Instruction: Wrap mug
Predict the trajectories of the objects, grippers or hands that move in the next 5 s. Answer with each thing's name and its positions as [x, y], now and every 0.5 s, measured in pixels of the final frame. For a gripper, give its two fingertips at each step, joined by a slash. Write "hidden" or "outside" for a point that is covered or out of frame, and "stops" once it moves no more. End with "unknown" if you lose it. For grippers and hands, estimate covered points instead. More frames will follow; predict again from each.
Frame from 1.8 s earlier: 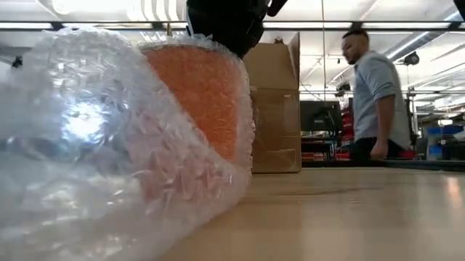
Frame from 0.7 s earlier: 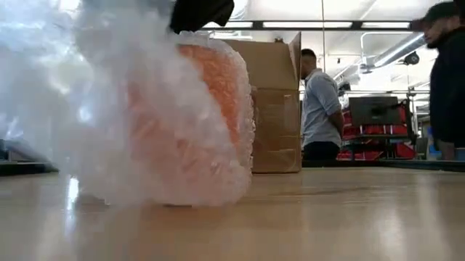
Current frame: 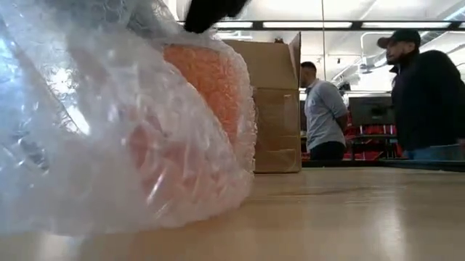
orange mug: [185, 123] [193, 123] [187, 123] [191, 124] [194, 124] [194, 124] [195, 125] [195, 125] [196, 125] [201, 125] [201, 125]
clear bubble wrap sheet: [118, 116] [149, 96] [125, 108] [141, 101] [154, 95] [160, 95] [166, 94] [164, 93] [163, 93] [176, 93] [174, 93]
left gripper: [142, 40]/[131, 47] [127, 22]/[116, 29] [97, 46]/[86, 53] [122, 31]/[111, 40] [141, 21]/[130, 29] [145, 20]/[134, 27] [149, 18]/[138, 25] [146, 12]/[135, 19] [140, 13]/[129, 21] [167, 7]/[156, 15] [174, 15]/[160, 23]
right gripper: [185, 28]/[198, 33] [211, 76]/[229, 86] [196, 66]/[213, 73] [197, 58]/[214, 63] [201, 59]/[218, 64] [204, 66]/[221, 73] [207, 73]/[224, 81] [201, 42]/[216, 47] [201, 38]/[220, 47] [218, 76]/[236, 86] [218, 76]/[236, 86]

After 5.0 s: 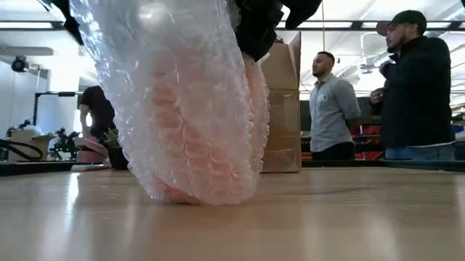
clear bubble wrap sheet: [174, 93] [189, 94] [190, 94] [185, 94] [199, 100] [211, 100] [215, 100] [206, 100] [211, 101] stops
left gripper: [174, 15]/[160, 23] [182, 65]/[153, 87] [186, 66]/[153, 90] [175, 51]/[144, 73] [181, 60]/[146, 86] [184, 67]/[147, 95] [187, 67]/[150, 96] [183, 68]/[148, 97] [184, 68]/[149, 97] [182, 67]/[147, 97] [181, 68]/[145, 99]
right gripper: [218, 76]/[236, 86] [218, 62]/[236, 69] [219, 59]/[238, 67] [214, 34]/[234, 35] [213, 37]/[236, 44] [211, 29]/[237, 34] [217, 43]/[244, 51] [213, 26]/[239, 30] [218, 39]/[244, 45] [217, 44]/[243, 52] [210, 33]/[235, 38]

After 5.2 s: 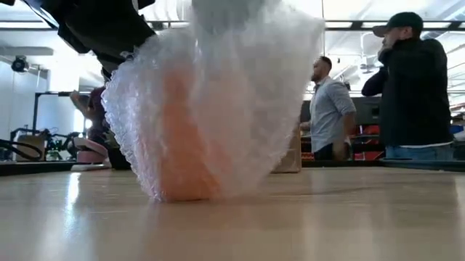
clear bubble wrap sheet: [213, 104] [214, 107] [216, 102] [213, 105] [213, 106] [214, 105] [216, 106] [220, 107] [218, 106] [211, 103] [223, 105]
left gripper: [182, 69]/[145, 99] [183, 70]/[147, 99] [182, 69]/[145, 99] [154, 34]/[126, 63] [182, 58]/[142, 89] [190, 66]/[149, 99] [184, 65]/[146, 93] [185, 63]/[147, 88] [196, 66]/[153, 94] [185, 69]/[145, 94] [163, 58]/[120, 84]
right gripper: [207, 29]/[232, 33] [229, 62]/[254, 73] [187, 38]/[211, 40] [201, 61]/[226, 67] [203, 65]/[229, 73] [218, 51]/[243, 56] [214, 56]/[240, 62] [213, 68]/[241, 75] [211, 60]/[239, 66] [202, 45]/[227, 49] [214, 64]/[242, 71]

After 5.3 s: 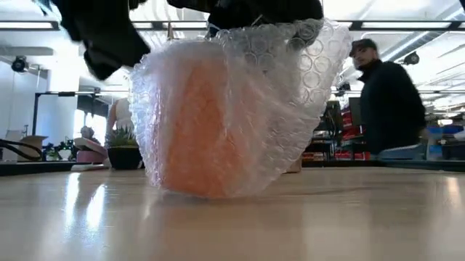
orange mug: [206, 120] [215, 120] [209, 120] [204, 121] stops
clear bubble wrap sheet: [230, 106] [245, 108] [239, 107] [235, 104] [235, 104] [234, 108] [234, 108] [233, 108] [229, 112] [234, 103] [231, 102]
left gripper: [150, 52]/[105, 78] [173, 57]/[127, 88] [189, 57]/[138, 89] [189, 62]/[140, 94] [186, 65]/[138, 98] [203, 59]/[147, 90] [205, 60]/[151, 93] [203, 61]/[152, 93] [208, 57]/[156, 84] [195, 65]/[154, 94] [193, 65]/[153, 93]
right gripper: [222, 76]/[251, 83] [228, 76]/[257, 83] [224, 74]/[253, 81] [211, 53]/[235, 59] [201, 44]/[223, 49] [209, 62]/[232, 68] [214, 53]/[240, 61] [216, 49]/[242, 57] [218, 63]/[243, 69] [219, 27]/[239, 33] [210, 34]/[235, 43]

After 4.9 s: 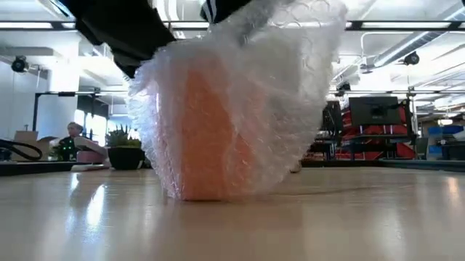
orange mug: [207, 123] [204, 123] [202, 123] [206, 123] [214, 96] [222, 64] [230, 36] [237, 11] hidden hidden hidden
clear bubble wrap sheet: [232, 102] [229, 101] [228, 100] [232, 101] [233, 79] [233, 51] [236, 27] [241, 4] hidden hidden hidden
left gripper: [195, 65]/[154, 94] [187, 63]/[148, 90] [182, 62]/[144, 87] [183, 62]/[144, 87] [173, 48]/[133, 76] [161, 31]/[120, 62] [154, 20]/[113, 51] [152, 12]/[110, 42] [151, 13]/[108, 42] [145, 14]/[106, 45] [139, 10]/[111, 33]
right gripper: [209, 33]/[234, 42] [212, 41]/[239, 48] [212, 45]/[240, 50] [200, 37]/[225, 42] [209, 29]/[232, 36] [223, 21]/[245, 32] [234, 12]/[256, 23] [242, 2]/[264, 10] [235, 64]/[252, 70] [224, 103]/[242, 107] [239, 76]/[263, 80]

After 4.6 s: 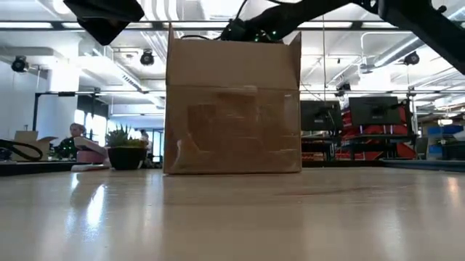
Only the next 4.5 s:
left gripper: [144, 15]/[105, 45] [137, 8]/[112, 30] [131, 2]/[119, 15] [138, 9]/[117, 28] [146, 30]/[107, 58] [142, 49]/[101, 75] [141, 52]/[101, 82] [133, 43]/[105, 82] [116, 47]/[95, 86] [101, 34]/[93, 80]
right gripper: [222, 109]/[240, 112] [243, 67]/[269, 72] [265, 26]/[298, 31] [289, 22]/[324, 40] [314, 47]/[347, 75] [335, 65]/[367, 96] [352, 70]/[386, 105] [358, 75]/[394, 109] [357, 79]/[393, 109] [357, 79]/[393, 109]

